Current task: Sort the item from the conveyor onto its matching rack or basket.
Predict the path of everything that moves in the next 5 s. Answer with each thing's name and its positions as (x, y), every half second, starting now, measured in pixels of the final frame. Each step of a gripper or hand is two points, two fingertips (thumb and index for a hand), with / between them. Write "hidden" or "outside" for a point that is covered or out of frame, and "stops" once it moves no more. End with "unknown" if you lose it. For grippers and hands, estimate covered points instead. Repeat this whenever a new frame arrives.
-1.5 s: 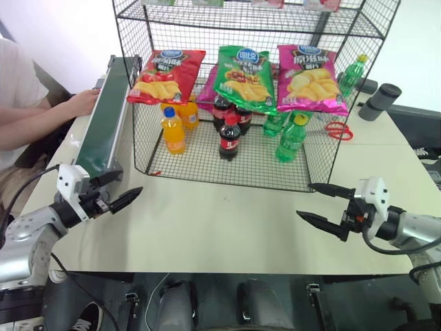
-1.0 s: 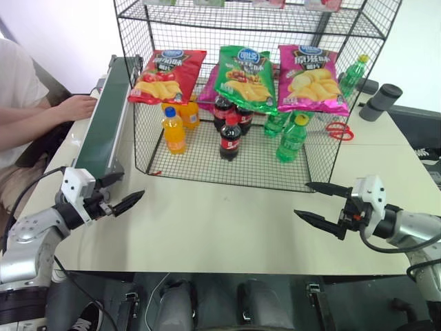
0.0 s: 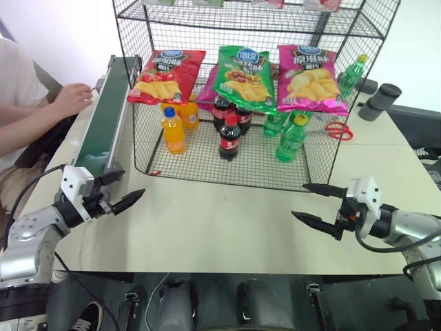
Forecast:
green chip bag: (245, 79) (231, 89) (216, 98) (174, 98) (148, 79) (121, 61) (120, 70) (119, 74) (116, 83) (112, 92) (109, 101)
left gripper: (125, 171)/(145, 189) (126, 172)/(146, 190) (127, 173)/(146, 191) (127, 173)/(146, 191) (124, 170)/(144, 186) (121, 167)/(142, 181) (131, 177)/(152, 186) (120, 168)/(143, 182) (121, 165)/(144, 181) (105, 163)/(132, 185) (60, 183)/(90, 205)
right gripper: (302, 185)/(291, 212) (300, 186)/(290, 212) (299, 187)/(289, 213) (298, 187)/(288, 214) (295, 186)/(285, 213) (292, 185)/(283, 212) (291, 183)/(282, 210) (289, 184)/(279, 211) (287, 183)/(278, 210) (242, 188)/(237, 217) (214, 185)/(210, 217)
hand on the right: (87, 92)/(92, 90) (128, 85)/(135, 86) (168, 79)/(178, 81) (173, 73)/(183, 75) (144, 64)/(152, 61) (115, 55)/(121, 48) (134, 65)/(142, 62) outside outside outside outside
hand on the left: outside outside outside (13, 154)/(25, 163) (8, 158)/(21, 167) (3, 162)/(17, 172) (3, 162)/(18, 172) (8, 150)/(19, 159) (3, 192)/(10, 205) (8, 200)/(7, 212) (7, 203)/(10, 219)

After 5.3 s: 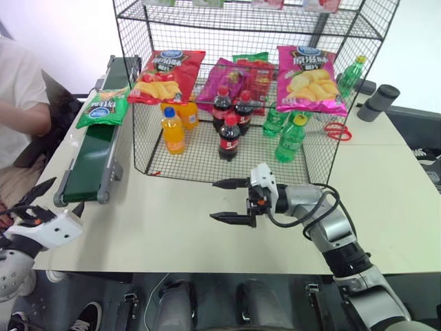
green chip bag: (105, 108) (101, 119) (99, 130) (94, 143) (91, 156) (89, 169) (89, 175) (128, 190) (181, 183) (207, 173) (215, 180)
left gripper: (56, 177)/(84, 201) (56, 172)/(80, 199) (55, 177)/(79, 202) (61, 176)/(84, 200) (65, 178)/(82, 198) (68, 182)/(77, 195) (75, 184)/(78, 192) (114, 196)/(117, 200) (161, 191)/(167, 196) (183, 183)/(189, 188) (188, 186)/(195, 190)
right gripper: (212, 184)/(209, 215) (209, 194)/(209, 227) (209, 190)/(209, 223) (212, 189)/(211, 220) (214, 187)/(212, 219) (214, 186)/(212, 218) (215, 184)/(212, 218) (229, 180)/(226, 212) (262, 175)/(261, 200) (275, 179)/(270, 208) (266, 194)/(258, 217)
hand on the left: (6, 207)/(10, 222) (7, 212)/(7, 225) (8, 214)/(10, 226) (8, 215)/(10, 225) (8, 215)/(9, 225) (7, 216)/(8, 225) (8, 215)/(9, 225) stops

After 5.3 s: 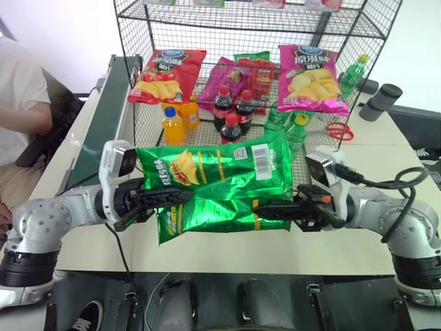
green chip bag: (217, 186) (223, 161) (230, 130) (238, 90) (242, 75) (247, 75) (244, 77) (249, 78) (245, 79) (248, 79) (254, 81)
left gripper: (189, 191)/(196, 194) (168, 168)/(178, 178) (162, 153)/(172, 167) (158, 146)/(173, 162) (163, 147)/(180, 164) (161, 146)/(180, 164) (153, 143)/(176, 161) (153, 145)/(176, 163) (154, 143)/(178, 162) (159, 148)/(183, 166) (155, 154)/(181, 172)
right gripper: (256, 205)/(252, 210) (252, 184)/(248, 187) (257, 153)/(253, 157) (267, 113)/(263, 118) (269, 87)/(268, 94) (266, 84)/(265, 91) (262, 88)/(260, 95) (267, 91)/(265, 98) (267, 69)/(254, 101) (232, 77)/(218, 108) (259, 105)/(236, 135)

